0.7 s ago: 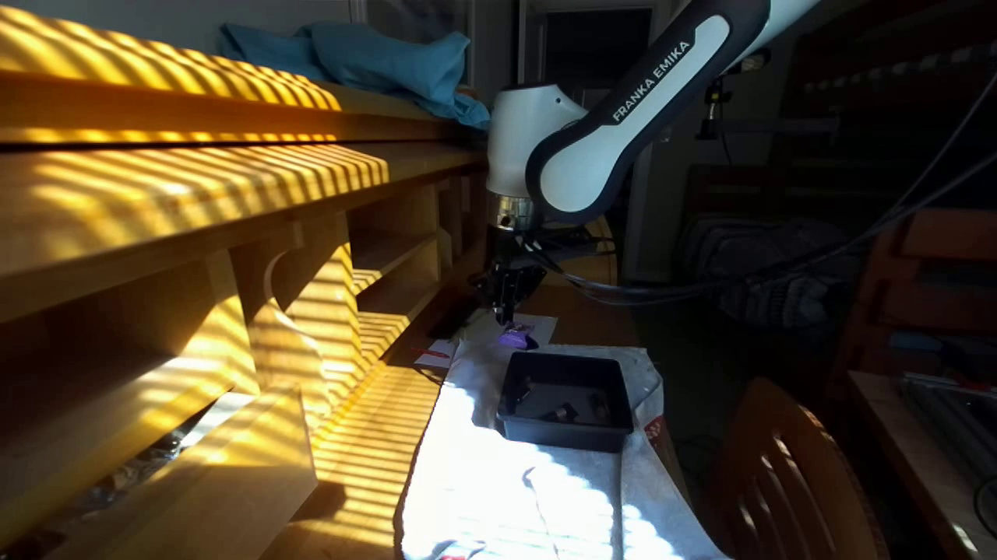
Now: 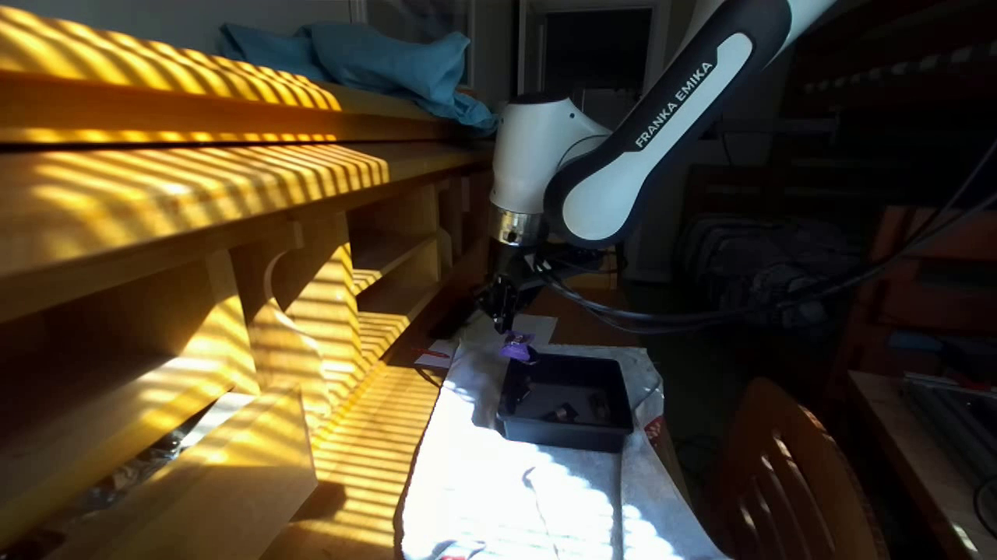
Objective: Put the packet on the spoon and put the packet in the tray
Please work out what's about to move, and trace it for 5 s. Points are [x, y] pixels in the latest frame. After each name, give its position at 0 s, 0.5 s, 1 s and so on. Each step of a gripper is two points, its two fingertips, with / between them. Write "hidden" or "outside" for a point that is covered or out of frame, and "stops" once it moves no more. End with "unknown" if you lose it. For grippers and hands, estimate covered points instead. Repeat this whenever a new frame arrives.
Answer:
purple packet: [517, 347] [518, 345] [524, 340] [537, 333] [546, 328] [550, 323] [560, 338] [574, 362] [587, 386] stops
metal spoon: [503, 331] [503, 328] [506, 320] [514, 312] [521, 305] [526, 299] [530, 295] [533, 291] [537, 287] [551, 294] [569, 304]
gripper: [505, 328]/[501, 329] [503, 325]/[498, 326] [506, 316]/[502, 318] [516, 308]/[511, 310] [522, 300]/[518, 302] [526, 294]/[522, 296] [524, 281]/[519, 283] [526, 274]/[522, 276] [531, 274]/[526, 276] [550, 287]/[545, 289] [565, 296]/[560, 296]

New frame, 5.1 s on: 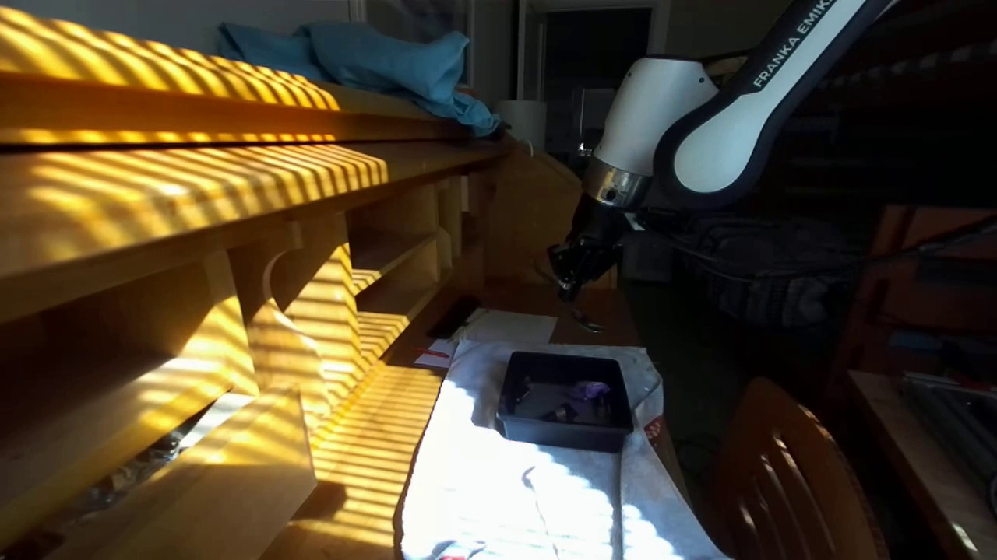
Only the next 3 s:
metal spoon: [572, 305] [581, 296] [576, 303] [560, 322] [553, 338] stops
gripper: [568, 298]/[563, 299] [578, 290]/[574, 291] [574, 299]/[570, 300] [560, 318]/[556, 318] [552, 334]/[548, 335] [553, 335]/[537, 338] [550, 312]/[517, 320]

